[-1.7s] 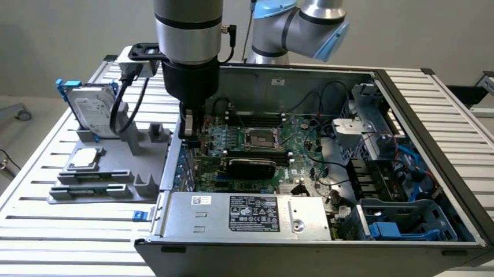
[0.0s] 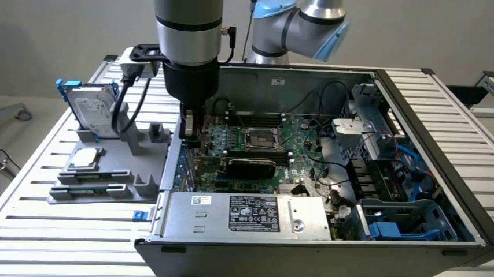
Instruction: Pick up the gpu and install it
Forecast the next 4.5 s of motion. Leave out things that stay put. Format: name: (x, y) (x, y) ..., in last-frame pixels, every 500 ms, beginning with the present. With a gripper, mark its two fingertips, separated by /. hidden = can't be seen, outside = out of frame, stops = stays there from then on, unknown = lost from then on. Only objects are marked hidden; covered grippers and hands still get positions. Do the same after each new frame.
gripper: (196, 145)/(196, 146) (196, 145)/(196, 146) (196, 146)/(196, 146) (196, 146)/(196, 146) (197, 142)/(197, 143) (203, 140)/(203, 140) (214, 140)/(214, 140) (227, 139)/(227, 139) (239, 137)/(239, 137) (245, 135)/(245, 135)

